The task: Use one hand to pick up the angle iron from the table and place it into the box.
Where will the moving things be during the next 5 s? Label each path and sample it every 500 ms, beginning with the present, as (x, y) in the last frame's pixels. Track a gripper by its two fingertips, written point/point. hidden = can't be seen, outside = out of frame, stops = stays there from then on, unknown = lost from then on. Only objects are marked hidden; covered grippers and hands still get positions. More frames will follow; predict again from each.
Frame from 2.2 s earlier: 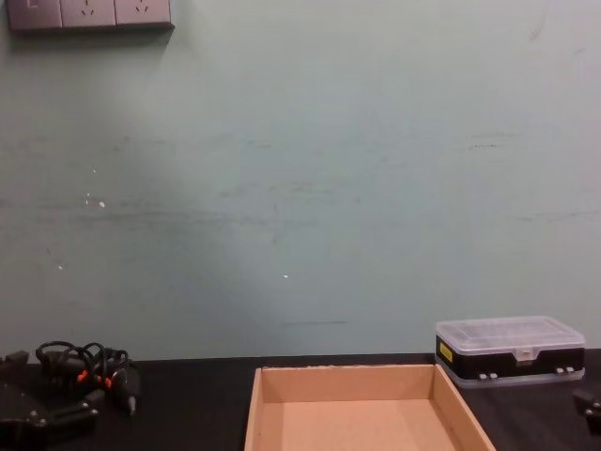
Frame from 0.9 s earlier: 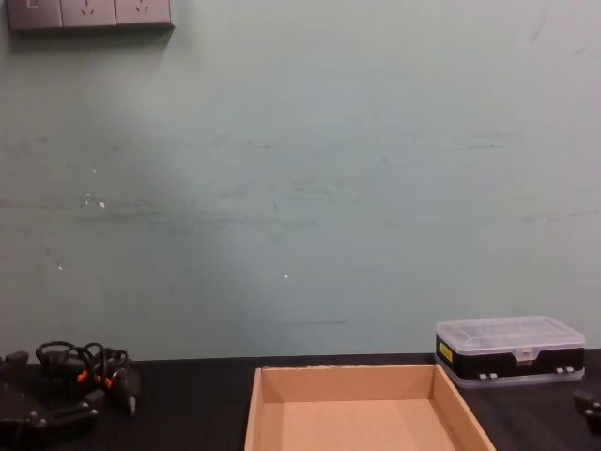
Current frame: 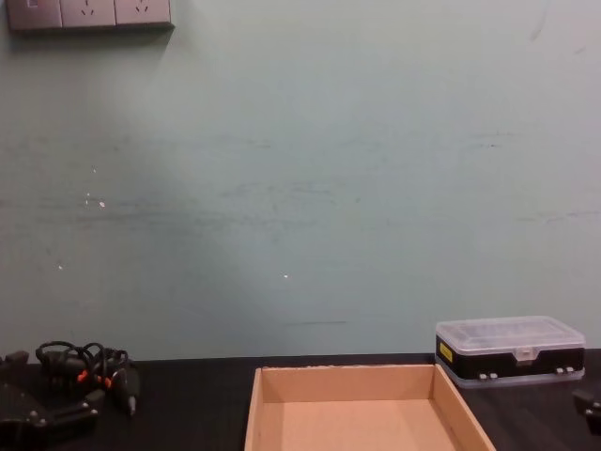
robot's right gripper: (582, 401)/outside (589, 380)/outside outside outside outside outside outside outside outside outside outside

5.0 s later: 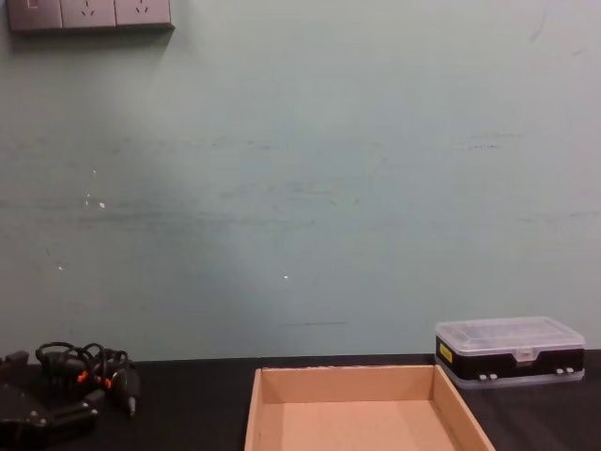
silver metal angle bracket: hidden hidden (512, 376) (447, 371) (420, 394) (414, 413) (412, 424) (409, 435) stops
robot's right gripper: outside outside (478, 367)/(504, 344) (417, 363)/(443, 343) (391, 393)/(414, 375) (386, 412)/(410, 394) (388, 423)/(414, 403) (390, 406)/(440, 372) (409, 365)/(463, 325) (437, 388)/(487, 331) outside/(490, 380)

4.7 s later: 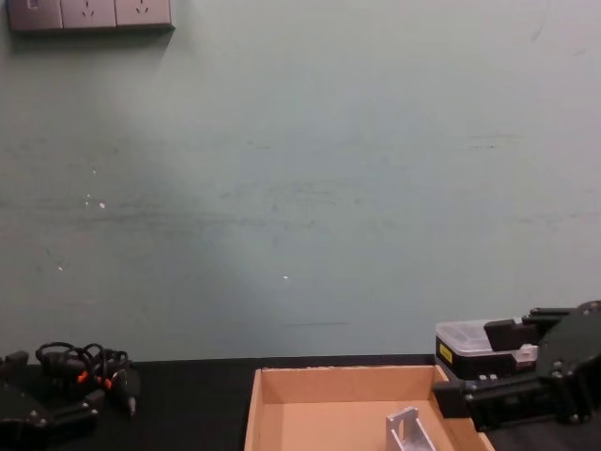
silver metal angle bracket: hidden hidden hidden hidden hidden hidden hidden hidden hidden (418, 375) (357, 368)
robot's right gripper: (443, 402)/(491, 338) outside/(490, 449) outside outside outside outside outside outside outside (404, 365)/(410, 359) (339, 366)/(345, 361)

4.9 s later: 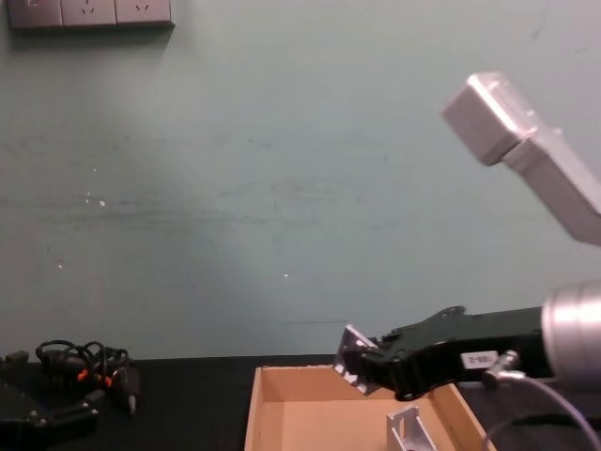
silver metal angle bracket: (361, 360) (340, 399) (325, 432) (329, 440) hidden (332, 449) stops
robot's right gripper: (348, 361)/(354, 356) (327, 398)/(332, 394) (313, 439)/(318, 433) (322, 443)/(328, 438) (320, 441)/(341, 422) (318, 422)/(366, 385) (334, 373)/(395, 336) (371, 375)/(434, 330) outside/(453, 428) outside outside

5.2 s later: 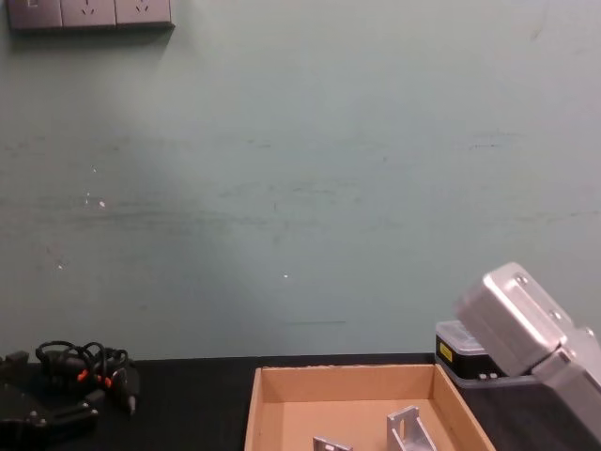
silver metal angle bracket: hidden hidden hidden hidden hidden (378, 397) (369, 370) (358, 335) (342, 367) (336, 394) (343, 418)
robot's right gripper: outside outside outside outside outside (348, 449)/(382, 419) (386, 311)/(418, 295) (344, 336)/(374, 320) (325, 368)/(352, 353) (323, 394)/(350, 379) (322, 412)/(348, 395)

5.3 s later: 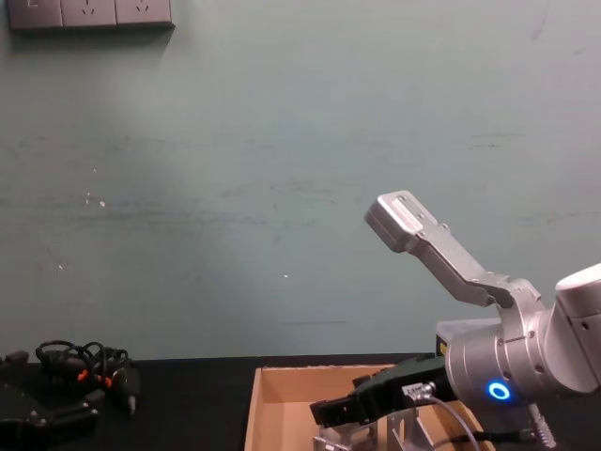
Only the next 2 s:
robot's right gripper: (318, 414)/(354, 391) (320, 371)/(375, 339) (357, 314)/(418, 279) (490, 311)/(560, 273) (555, 339)/outside

